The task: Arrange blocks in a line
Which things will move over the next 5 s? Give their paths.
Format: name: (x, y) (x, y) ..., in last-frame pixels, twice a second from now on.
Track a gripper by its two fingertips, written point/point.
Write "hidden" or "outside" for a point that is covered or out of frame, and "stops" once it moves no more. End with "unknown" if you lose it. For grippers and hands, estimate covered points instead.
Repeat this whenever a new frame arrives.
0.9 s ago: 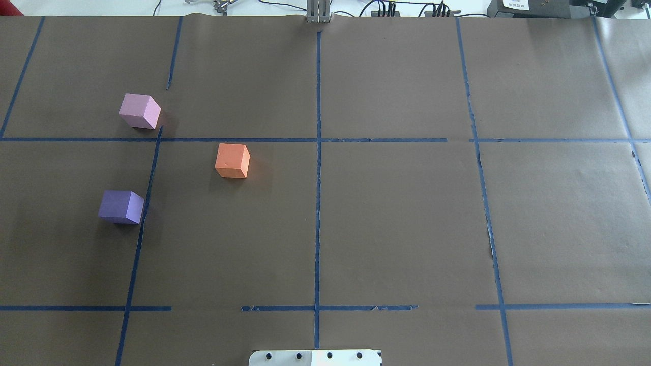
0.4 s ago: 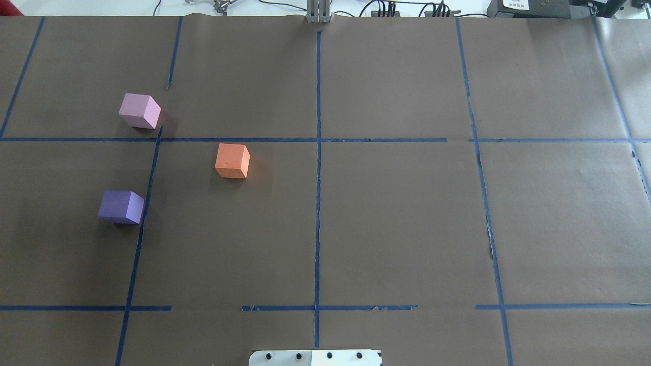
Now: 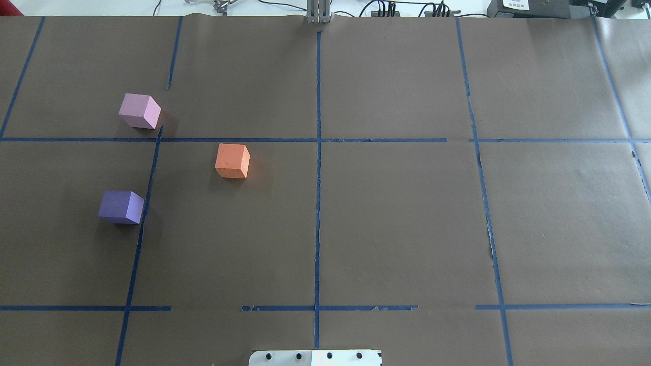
orange block: (232, 161) (232, 161) (232, 161) (232, 161) (232, 161) (214, 157) (154, 143) (122, 140) (126, 147) (133, 160) (135, 163)
robot's left gripper: outside (54, 89)/(88, 96) (172, 115)/(209, 116) (211, 135)/(247, 136) (214, 152)/(249, 152) (218, 157)/(241, 157) (146, 136)/(168, 138) (113, 135)/(135, 137) (116, 141)/(138, 143) (127, 158)/(149, 159) (105, 143)/(141, 145)

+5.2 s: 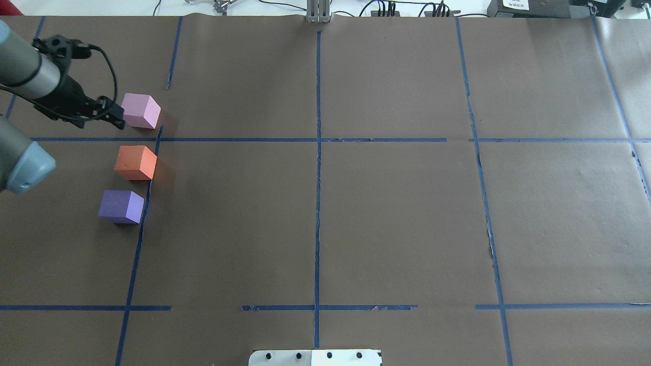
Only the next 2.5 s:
robot's left gripper: (85, 127)/(122, 129) outside outside outside stops

